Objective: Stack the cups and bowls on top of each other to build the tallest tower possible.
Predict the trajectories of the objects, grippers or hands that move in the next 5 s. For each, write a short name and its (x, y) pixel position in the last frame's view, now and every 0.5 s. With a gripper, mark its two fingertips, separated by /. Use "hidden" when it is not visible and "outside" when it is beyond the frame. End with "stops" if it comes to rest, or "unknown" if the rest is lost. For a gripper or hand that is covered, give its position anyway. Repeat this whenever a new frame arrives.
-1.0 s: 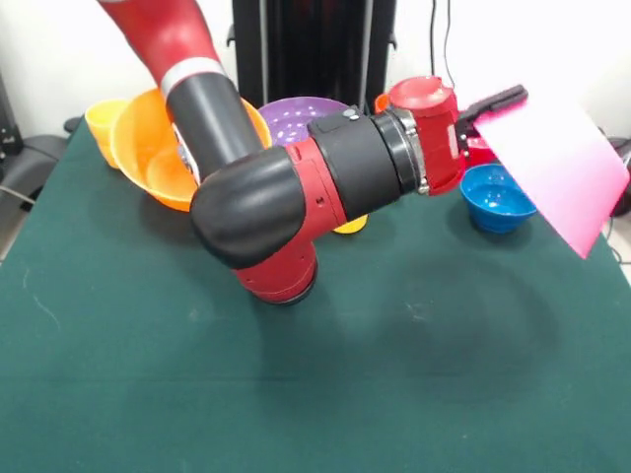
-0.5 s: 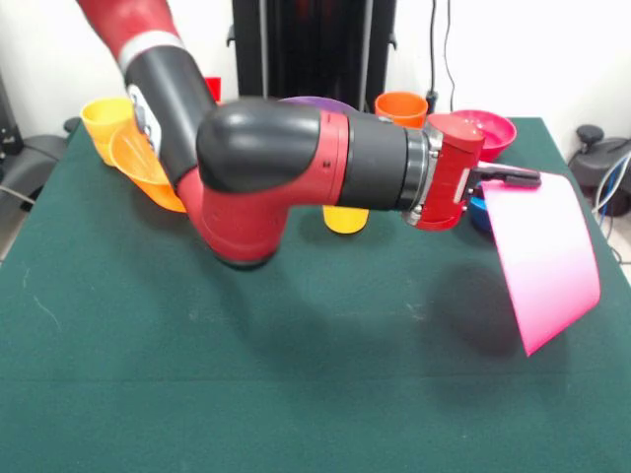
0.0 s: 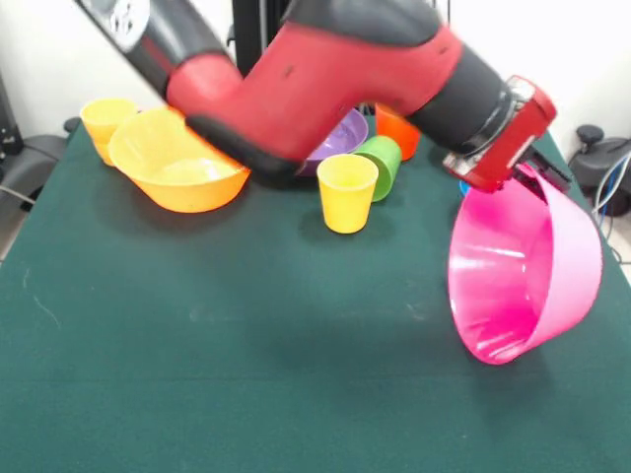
large pink bowl: (525, 266) (473, 264) (427, 271) (421, 274) (437, 279) (481, 276) (543, 256) (575, 234) (604, 197) (618, 198) (627, 213)
gripper: (561, 195)/(561, 195) (536, 214)/(536, 214) (490, 229)/(490, 229) (490, 232)/(490, 232) (498, 230)/(498, 230) (534, 216)/(534, 216) (588, 178)/(588, 178) (611, 145)/(611, 145) (625, 121)/(625, 121) outside outside

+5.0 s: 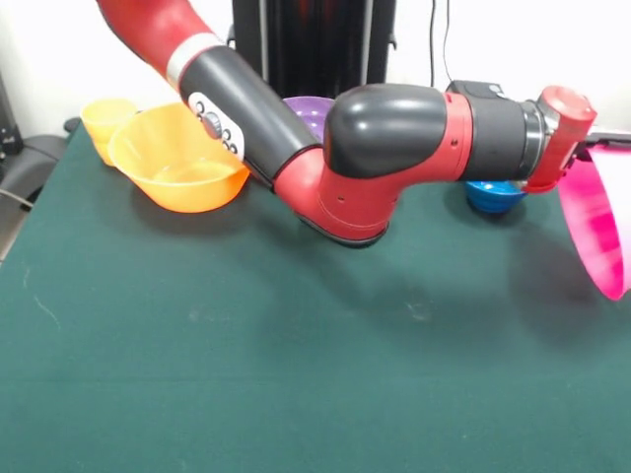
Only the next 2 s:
large pink bowl: (627, 213) (629, 219) (629, 195) (629, 180) (629, 169)

